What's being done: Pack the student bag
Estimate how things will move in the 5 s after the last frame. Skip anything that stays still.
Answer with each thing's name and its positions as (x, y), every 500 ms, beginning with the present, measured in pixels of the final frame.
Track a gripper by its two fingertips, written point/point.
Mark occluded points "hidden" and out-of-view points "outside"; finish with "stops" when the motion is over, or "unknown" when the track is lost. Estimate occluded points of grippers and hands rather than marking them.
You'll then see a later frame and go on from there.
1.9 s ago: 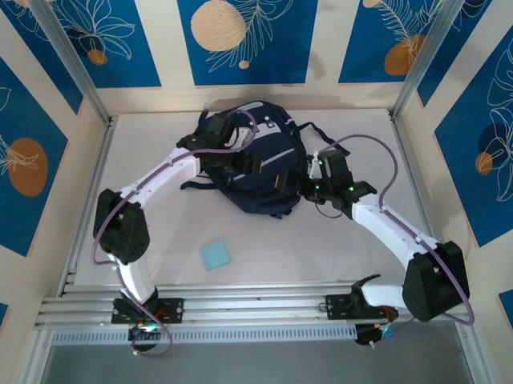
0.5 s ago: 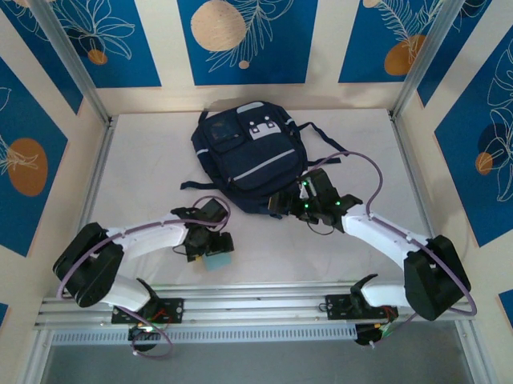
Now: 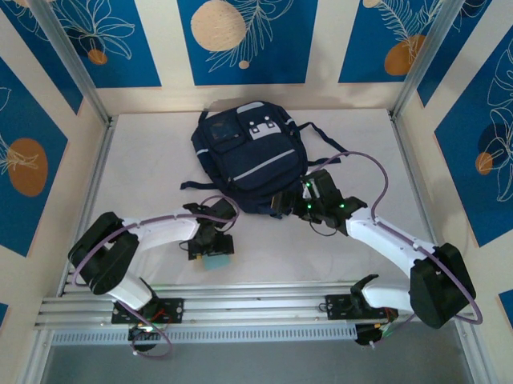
light blue square wallet: (216, 255) (230, 233) (244, 210) (251, 208) (252, 209) (279, 198) (312, 196) (323, 197) (312, 192) (293, 178) (282, 171)
robot's left gripper: (201, 256)/(226, 252) (209, 243)/(230, 240) (234, 207)/(250, 199) (244, 209)/(257, 198) (243, 208)/(258, 196) (248, 165)/(270, 164) (258, 173)/(276, 183) (262, 175)/(270, 182) (271, 175)/(271, 175) (282, 166)/(282, 166) (284, 157)/(284, 157)
robot's right gripper: (276, 204)/(300, 210) (268, 209)/(290, 212) (257, 217)/(272, 215) (250, 211)/(260, 210) (251, 208)/(252, 208) (277, 204)/(278, 204) (322, 198)/(323, 199) (323, 202)/(324, 203) (315, 197)/(316, 198) (293, 175)/(293, 175) (285, 173)/(286, 174)

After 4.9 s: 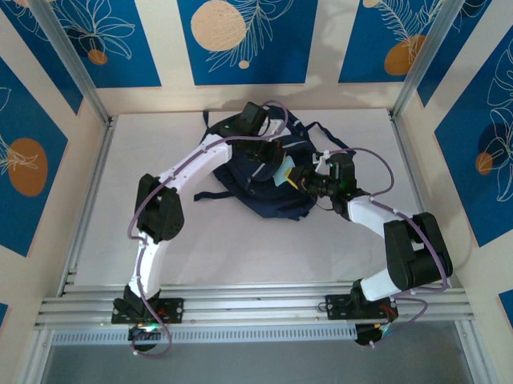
robot's left gripper: (284, 160)/(284, 160) (284, 158)/(284, 158) (284, 157)/(284, 157) (281, 156)/(289, 156) (241, 144)/(258, 143) (243, 167)/(251, 166) (245, 173)/(245, 173) stops
robot's right gripper: (285, 174)/(286, 175) (275, 166)/(276, 167) (281, 166)/(286, 175) (300, 170)/(310, 180) (305, 195)/(321, 207) (301, 198)/(311, 206) (302, 186)/(310, 191) (295, 178)/(310, 184) (261, 196)/(270, 200) (253, 201)/(261, 205) (256, 199)/(256, 199)

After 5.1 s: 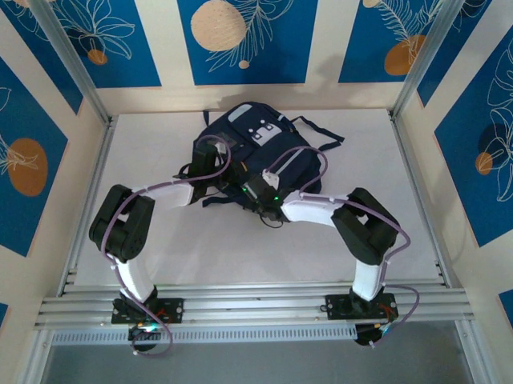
navy blue backpack: (259, 159) (258, 159) (258, 159) (257, 159) (257, 158) (257, 158) (258, 160) (259, 163) (260, 167) (259, 172) (256, 174)
robot's left gripper: (246, 170)/(246, 170) (243, 169)/(243, 169) (244, 170)/(244, 170) (246, 170)/(246, 170) (247, 170)/(247, 170) (244, 169)/(244, 169) (244, 171)/(244, 171) (246, 178)/(246, 178) (236, 171)/(236, 171) (219, 172)/(230, 163) (228, 192)/(230, 190)
robot's right gripper: (256, 200)/(257, 200) (275, 212)/(276, 212) (256, 204)/(264, 204) (253, 198)/(261, 200) (257, 195)/(259, 195) (259, 199)/(259, 199) (274, 207)/(274, 207) (295, 195)/(295, 195) (272, 210)/(272, 210) (244, 217)/(244, 217) (237, 215)/(237, 215)

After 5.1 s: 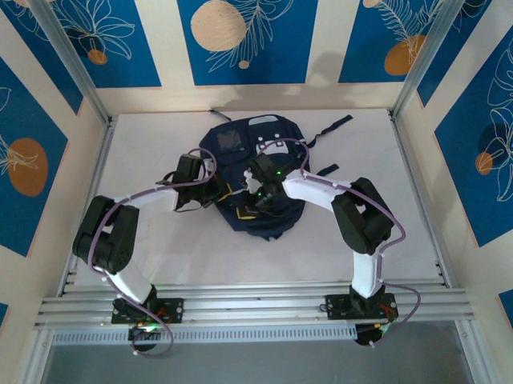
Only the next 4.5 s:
navy blue backpack: (256, 174) (257, 174) (265, 174) (269, 172) (270, 171) (271, 169) stops
robot's left gripper: (230, 192)/(231, 192) (232, 192)/(232, 192) (228, 181)/(228, 181) (216, 165)/(229, 158) (213, 203)/(227, 196) (220, 202)/(220, 202) (220, 198)/(224, 196) (188, 179)/(214, 175) (141, 188)/(170, 185) (147, 190)/(175, 189)
robot's right gripper: (241, 217)/(241, 217) (283, 207)/(283, 207) (294, 209)/(295, 209) (256, 220)/(256, 220) (250, 217)/(250, 217) (274, 216)/(274, 216) (287, 197)/(289, 196) (317, 169)/(345, 171) (322, 187)/(348, 186) (324, 180)/(350, 179)

